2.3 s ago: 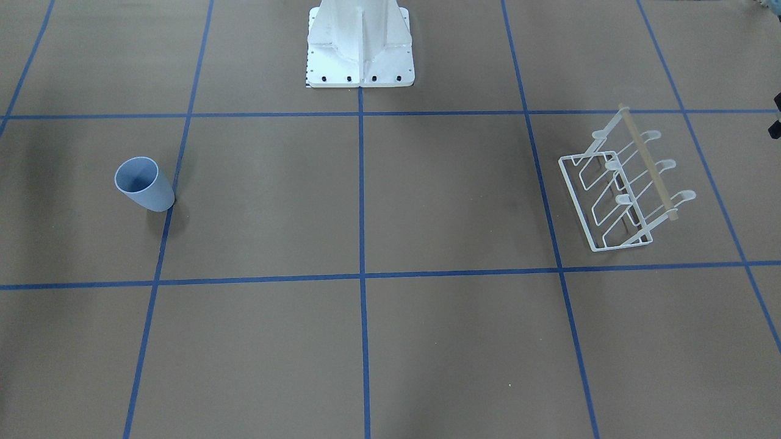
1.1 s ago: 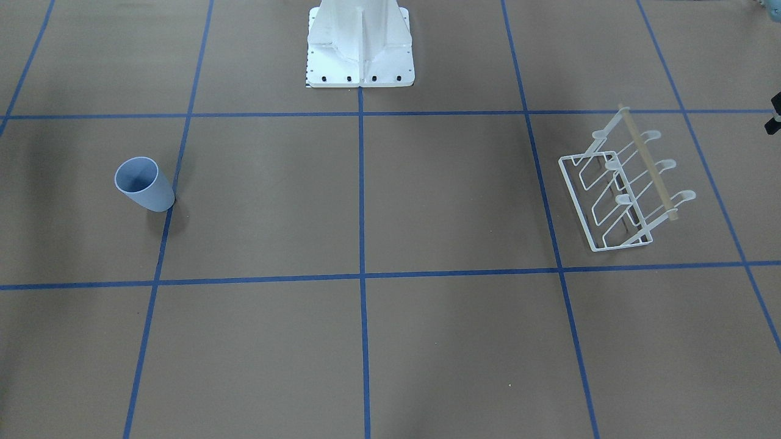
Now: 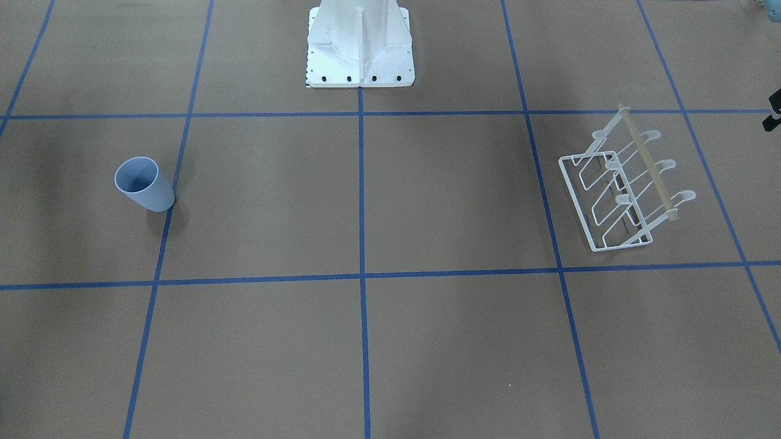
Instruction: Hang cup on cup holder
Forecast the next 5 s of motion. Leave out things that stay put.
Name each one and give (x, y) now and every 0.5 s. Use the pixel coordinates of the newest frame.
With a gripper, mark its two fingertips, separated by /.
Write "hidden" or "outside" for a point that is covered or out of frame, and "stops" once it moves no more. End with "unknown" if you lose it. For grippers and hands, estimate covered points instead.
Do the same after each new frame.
light blue cup: (145, 184) (145, 184) (145, 184) (145, 184) (145, 184) (151, 182) (160, 179) (218, 171) (277, 163) (324, 139) (369, 112)
robot's left gripper: outside/(768, 128) outside/(769, 133) outside/(769, 136) outside/(764, 133) outside/(761, 131) outside/(760, 129) outside/(753, 122) (780, 128)/(734, 109) (761, 153)/(714, 126) (688, 172)/(648, 143) (600, 185)/(562, 153)
robot's right gripper: outside (6, 200)/outside (97, 191)/(43, 211) (127, 184)/(78, 204) (132, 186)/(88, 204) (118, 193)/(112, 196) (129, 184)/(127, 185) (187, 178)/(185, 179) (254, 168)/(251, 169) (287, 153)/(285, 154) (342, 124)/(340, 126)

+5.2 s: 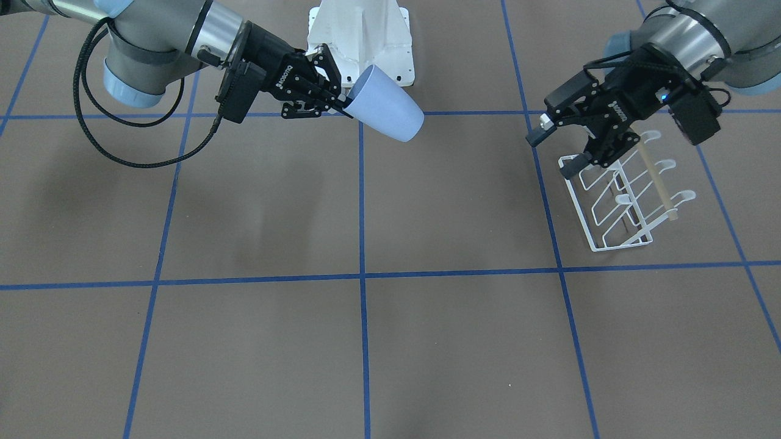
light blue cup: (383, 104) (389, 89) (394, 75) (395, 59) (393, 41) (392, 30) (394, 29) (396, 28) (397, 27) (397, 26) (426, 56)
robot's left gripper: (565, 176)/(532, 146) (504, 148)/(483, 125) (474, 125)/(474, 105) (452, 109)/(458, 85) (439, 84)/(450, 58) (427, 66)/(438, 39) (415, 51)/(425, 23) (413, 50)/(424, 22) (411, 43)/(422, 16) (411, 41)/(419, 18) (414, 47)/(423, 24)
robot's right gripper: (358, 114)/(356, 116) (377, 91)/(376, 93) (373, 86)/(372, 88) (378, 67)/(378, 69) (372, 45)/(372, 47) (377, 41)/(377, 43) (381, 47)/(381, 48) (382, 36)/(382, 37) (381, 35)/(381, 37) (378, 27)/(379, 44) (343, 21)/(350, 61)

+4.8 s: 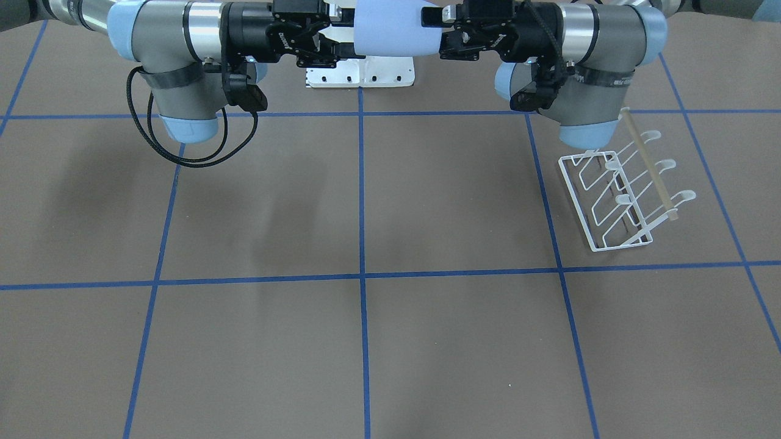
light blue cup: (397, 26) (457, 87) (517, 149) (578, 190) (642, 179) (675, 177) (655, 192) (643, 198) (633, 201) (626, 204) (623, 206)
robot's left gripper: (412, 41)/(420, 19) (431, 72)/(441, 47) (503, 137)/(498, 104) (622, 190)/(596, 173) (698, 165)/(656, 164) (711, 165)/(669, 171) (684, 183)/(645, 190) (669, 185)/(631, 192) (658, 189)/(620, 195) (656, 202)/(619, 207) (648, 201)/(612, 206)
robot's right gripper: (366, 18)/(370, 50) (316, 45)/(323, 90) (279, 145)/(261, 187) (156, 249)/(111, 277) (6, 282)/outside outside outside outside stops

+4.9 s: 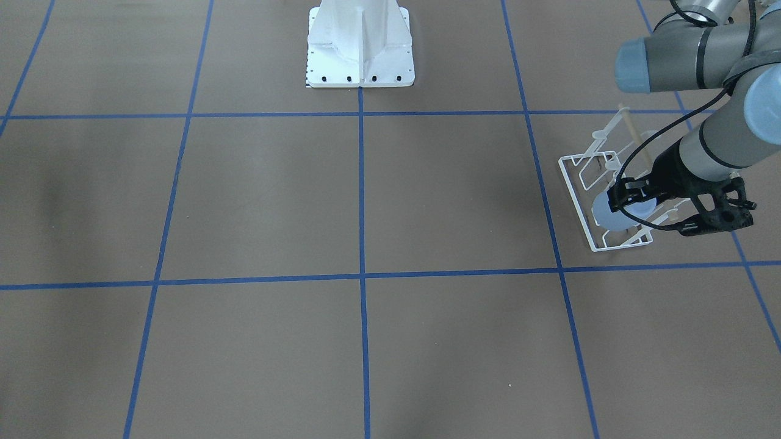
light blue cup: (624, 206) (620, 204) (615, 208) (609, 213) stops
robot's left gripper: (650, 202)/(614, 206) (646, 200)/(610, 205) (649, 199)/(607, 204) (663, 193)/(614, 197) (772, 195)/(713, 189) outside outside outside outside outside outside/(780, 131)

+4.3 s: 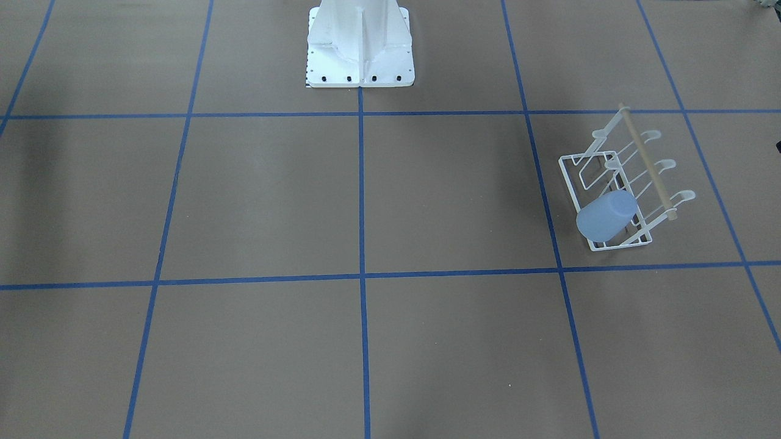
robot's left gripper: outside outside/(780, 133) outside outside/(780, 138) outside outside outside outside outside outside outside

